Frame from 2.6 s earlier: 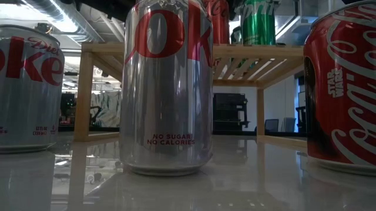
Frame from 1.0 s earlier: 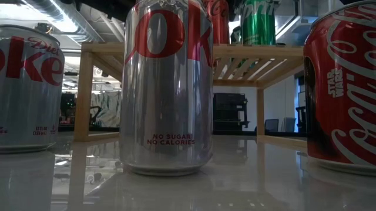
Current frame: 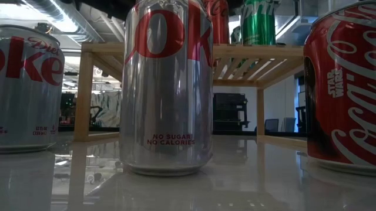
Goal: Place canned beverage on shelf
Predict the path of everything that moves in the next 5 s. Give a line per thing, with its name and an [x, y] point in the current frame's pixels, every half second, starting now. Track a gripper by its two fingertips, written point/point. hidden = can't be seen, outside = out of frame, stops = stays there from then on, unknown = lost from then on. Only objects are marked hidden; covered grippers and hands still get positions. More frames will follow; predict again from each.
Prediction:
silver Diet Coke can: [25, 89] [25, 89] [25, 89] [25, 89] [25, 89] [25, 89] [25, 89] [25, 89] [25, 89] [28, 66] [32, 43]
left gripper: outside outside outside outside outside [0, 15]/[44, 34] [0, 29]/[42, 41] [0, 44]/[38, 47] [0, 47]/[38, 50] outside outside
right gripper: outside outside outside outside [281, 23]/[321, 17] [291, 37]/[341, 29] [329, 38]/[370, 29] [335, 44]/[375, 38] stops

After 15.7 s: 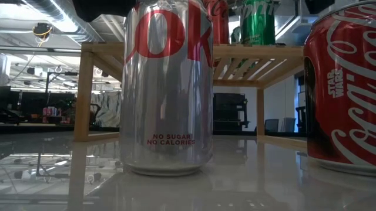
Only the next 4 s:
silver Diet Coke can: [167, 83] [167, 83] [167, 83] [170, 84] [172, 84] [177, 69] [180, 51] [181, 28] [182, 6]
left gripper: outside outside outside [182, 48]/[147, 67] [201, 50]/[157, 67] [207, 28]/[162, 49] [210, 14]/[164, 38] outside outside

